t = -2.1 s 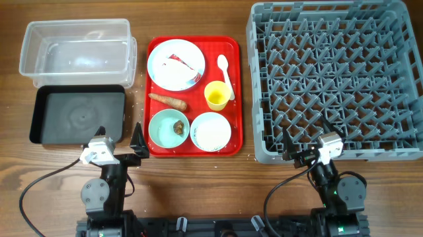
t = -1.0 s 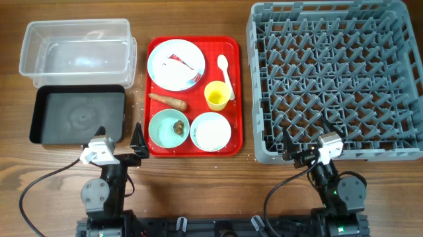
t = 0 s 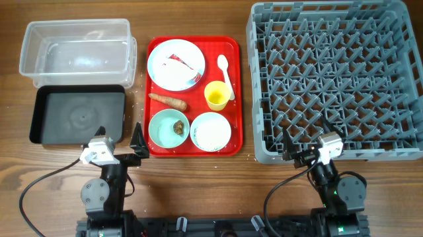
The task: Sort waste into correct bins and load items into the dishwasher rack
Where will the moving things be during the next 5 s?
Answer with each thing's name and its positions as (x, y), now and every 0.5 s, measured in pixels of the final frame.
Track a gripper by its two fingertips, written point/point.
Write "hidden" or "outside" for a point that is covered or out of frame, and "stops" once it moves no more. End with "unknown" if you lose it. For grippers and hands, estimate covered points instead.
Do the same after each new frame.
crumpled white napkin: (174, 71) (174, 71) (174, 71) (174, 71) (174, 71) (174, 71) (174, 71) (174, 71) (174, 71) (174, 73) (139, 67)
red wrapper: (185, 67) (185, 67) (185, 67) (185, 67) (185, 67) (185, 67) (185, 67) (185, 67) (185, 67) (184, 70) (150, 63)
robot's left gripper: (104, 127)/(137, 124) (104, 127)/(137, 124) (104, 127)/(137, 124) (104, 127)/(137, 124) (104, 127)/(137, 124) (104, 126)/(137, 123) (91, 107)/(130, 109) (146, 26)/(177, 23) (158, 46)/(187, 35) (165, 73)/(185, 64) (163, 36)/(163, 36)
robot's right gripper: (284, 127)/(320, 117) (284, 127)/(320, 117) (284, 127)/(320, 117) (284, 127)/(320, 117) (284, 127)/(320, 117) (284, 127)/(320, 117) (296, 120)/(338, 105) (277, 65)/(310, 57) (275, 70)/(307, 65) (275, 74)/(307, 70) (275, 75)/(307, 73)

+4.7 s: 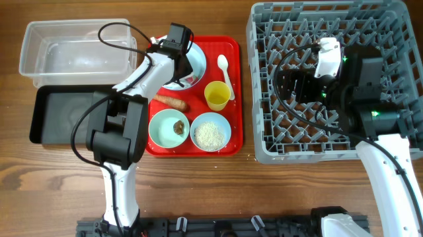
crumpled white napkin: (174, 74) (116, 63) (96, 59) stops
red wrapper: (184, 72) (127, 57) (108, 50) (107, 48) (107, 48) hidden hidden hidden (107, 48) stops
yellow cup: (217, 95) (217, 95) (217, 95) (215, 89) (217, 69) (223, 53) (232, 48) (266, 80) (282, 136) (279, 142) (279, 142)
brown food scrap: (178, 127) (178, 127) (178, 127) (178, 127) (178, 127) (178, 127) (178, 127) (178, 127) (178, 127) (178, 127) (166, 122)
robot's left gripper: (172, 74)/(180, 71) (92, 15)/(92, 15) (119, 37)/(147, 33) (202, 92)/(216, 96) (188, 47)/(188, 47) (215, 58)/(215, 58) (214, 60)/(215, 58) (181, 59)/(193, 57) (162, 66)/(176, 64) (183, 110)/(196, 108) (184, 119)/(184, 119)
robot's right gripper: (275, 75)/(307, 72) (275, 75)/(307, 73) (275, 75)/(307, 73) (275, 77)/(307, 75) (252, 66)/(273, 54) (223, 70)/(223, 55) (226, 62)/(227, 50) (268, 77)/(281, 81) (272, 132)/(297, 136) (263, 78)/(298, 81) (262, 75)/(297, 77)

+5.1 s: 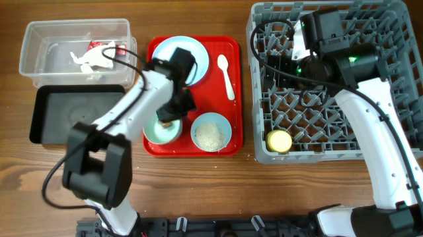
green bowl: (163, 126) (108, 99) (92, 84) (147, 72) (179, 64) stops
brown food scrap: (166, 122) (104, 105) hidden hidden hidden (95, 120) stops
light blue bowl: (211, 132) (211, 132) (211, 132) (211, 132) (211, 132) (211, 132) (207, 132) (197, 126) (142, 110) (87, 105) (75, 99)
white rice: (210, 135) (210, 135) (210, 135) (210, 135) (210, 135) (210, 135) (206, 137) (196, 130) (141, 113) (83, 123) (72, 123)
robot's left gripper: (180, 118)/(180, 118) (111, 88)/(111, 88) (77, 76)/(77, 76) (134, 35)/(134, 35) (182, 65)/(203, 72) (202, 103)/(228, 109) (216, 136)/(228, 139) (218, 135)/(218, 135) (167, 99)/(167, 99) (81, 96)/(81, 96) (57, 87)/(57, 87)
robot's right gripper: (262, 75)/(297, 77) (261, 72)/(296, 74) (261, 72)/(296, 74) (261, 71)/(296, 73) (261, 72)/(296, 74) (270, 65)/(306, 67) (321, 49)/(354, 63) (320, 52)/(354, 64) (320, 52)/(354, 64) (318, 56)/(352, 69) (318, 57)/(352, 70)

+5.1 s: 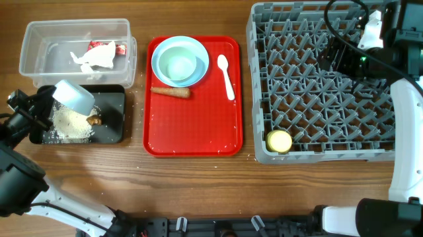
light blue bowl: (74, 97) (121, 98) (177, 114) (191, 122) (195, 122) (254, 48) (297, 19) (285, 30) (274, 39) (270, 38) (270, 38)
robot's left gripper: (56, 88)/(56, 88) (121, 83)/(121, 83) (206, 116)/(206, 116) (148, 84)/(169, 73) (112, 81)/(131, 65) (110, 79)/(133, 60) (109, 78)/(133, 58) (109, 76)/(133, 56) (109, 77)/(134, 56) (108, 85)/(135, 63) (108, 87)/(135, 65)
robot's right gripper: (318, 58)/(352, 70) (318, 59)/(352, 72) (293, 62)/(328, 69) (235, 66)/(262, 68) (212, 116)/(212, 116) (331, 7)/(332, 7) (288, 14)/(288, 14) (291, 17)/(291, 17) (229, 34)/(256, 17) (175, 70)/(202, 73) (192, 66)/(192, 66)

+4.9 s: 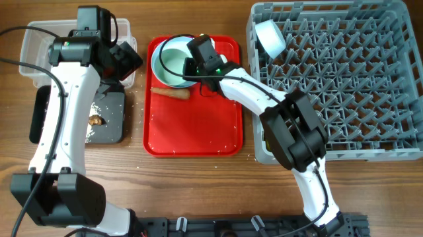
green bowl: (173, 65) hidden hidden (279, 84) (278, 87) (277, 90) (276, 92) stops
light blue plate: (180, 62) (180, 62) (180, 62) (180, 62) (182, 63) (183, 65) (182, 65) (228, 16) (319, 36) (314, 44) (312, 49)
carrot: (171, 93) (170, 97) (170, 97) (170, 97) (170, 97) (170, 97) (170, 97) (170, 97) (170, 97) (170, 97) (138, 96)
robot's left gripper: (108, 87)/(135, 65) (107, 82)/(135, 59) (107, 80)/(134, 58) (107, 80)/(134, 58) (107, 80)/(134, 58) (107, 80)/(134, 58) (107, 80)/(134, 58) (107, 80)/(134, 58) (107, 80)/(134, 58) (150, 97)/(170, 80) (173, 101)/(176, 97)
robot's right gripper: (189, 68)/(191, 69) (339, 48)/(339, 48) (302, 58)/(302, 58) (250, 86)/(267, 74) (191, 57)/(208, 59) (192, 61)/(210, 66) (209, 73)/(209, 73) outside (338, 24)/(338, 24) (280, 38)/(320, 29) (245, 60)/(275, 48)

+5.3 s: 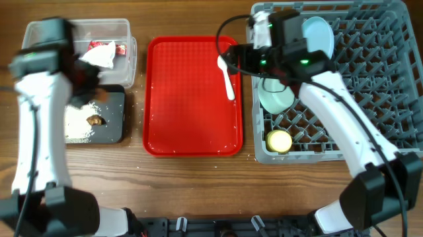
carrot: (90, 93) (66, 124) (73, 134) stops
white plastic spoon: (226, 76) (226, 76) (226, 76) hidden hidden (301, 117) (303, 125) stops
robot's left gripper: (103, 94)/(108, 88) (58, 127)/(65, 104) (99, 86)/(122, 64) (96, 87)/(123, 62) (96, 87)/(123, 62) (96, 87)/(122, 62) (96, 87)/(122, 62) (96, 87)/(122, 62) (96, 89)/(124, 65) (101, 121)/(129, 111) (103, 130)/(132, 122)
robot's right gripper: (225, 56)/(255, 52) (215, 73)/(243, 66) (223, 78)/(229, 76) (224, 78)/(224, 78) (270, 60)/(271, 60) (306, 100)/(321, 128) (316, 103)/(357, 115) (305, 118)/(335, 121) stops

